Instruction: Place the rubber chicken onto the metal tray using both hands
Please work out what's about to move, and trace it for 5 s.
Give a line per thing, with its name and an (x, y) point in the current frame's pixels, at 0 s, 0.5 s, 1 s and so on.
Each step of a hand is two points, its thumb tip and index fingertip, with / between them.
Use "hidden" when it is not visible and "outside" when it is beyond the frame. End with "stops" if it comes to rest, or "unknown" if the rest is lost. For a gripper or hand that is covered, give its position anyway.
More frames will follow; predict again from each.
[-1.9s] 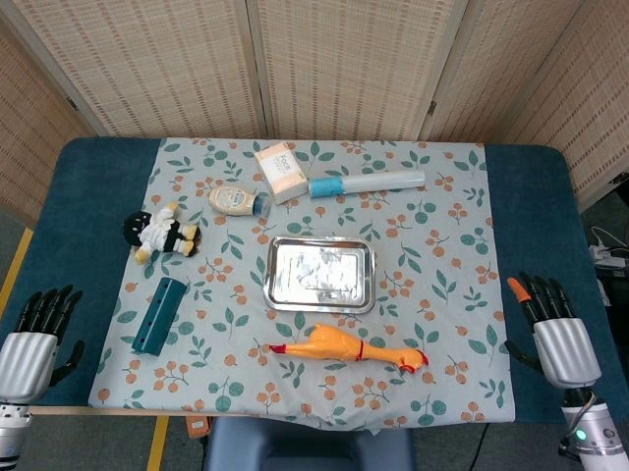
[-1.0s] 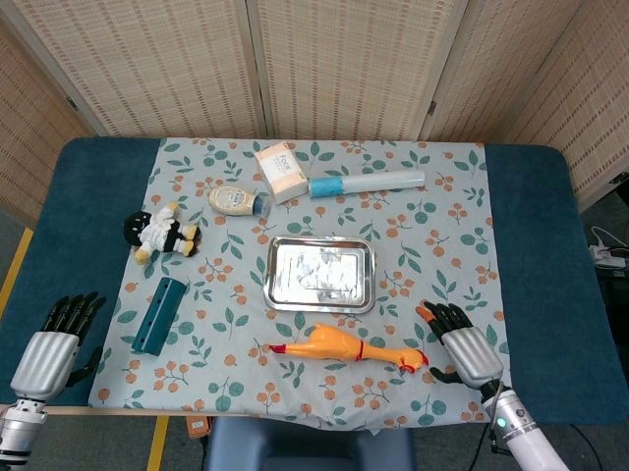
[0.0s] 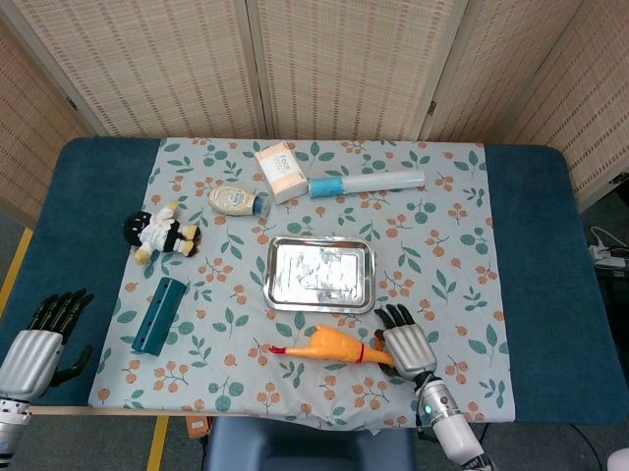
orange rubber chicken: (348, 349) (340, 344) (334, 323) (328, 301) (312, 293) (282, 293) (272, 285) (269, 280) (273, 275) (268, 277) (265, 281)
left robot hand: (88, 345)/(92, 294) (105, 348)/(111, 298) (159, 349)/(170, 298) (212, 339)/(221, 287) (231, 311)/(233, 260) (237, 309)/(240, 258) (233, 293)/(242, 256) (228, 289)/(239, 256) (236, 296)/(237, 255) (240, 296)/(239, 249) (240, 294)/(232, 257)
right robot hand: (380, 364)/(376, 336) (375, 348)/(373, 327) (372, 328)/(372, 309) (364, 307)/(365, 289) (348, 299)/(349, 282) (317, 300)/(318, 283) (305, 297)/(306, 280) (302, 292)/(304, 276) (304, 286)/(306, 270) (299, 289)/(301, 273) (298, 292)/(299, 276)

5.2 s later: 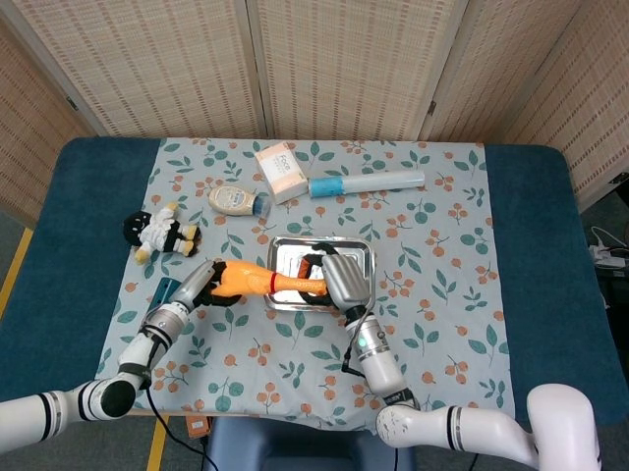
orange rubber chicken: (266, 282) (271, 284) (275, 288) (273, 284) (275, 285) (290, 288) (314, 275) (323, 269) (318, 282) (331, 260) (334, 260)
left robot hand: (240, 294)/(226, 264) (244, 298)/(230, 266) (253, 304)/(257, 255) (248, 297)/(248, 258) (250, 299)/(250, 260) (254, 307)/(258, 258) (219, 284)/(221, 231) (183, 271)/(180, 218) (190, 278)/(192, 227) (189, 278)/(192, 227) (133, 311)/(136, 253)
right robot hand: (300, 291)/(301, 276) (304, 292)/(306, 277) (308, 299)/(310, 283) (305, 298)/(308, 281) (307, 297)/(311, 281) (324, 297)/(326, 279) (347, 289)/(351, 273) (355, 283)/(359, 267) (350, 290)/(345, 266) (355, 289)/(350, 235) (403, 308)/(400, 247)

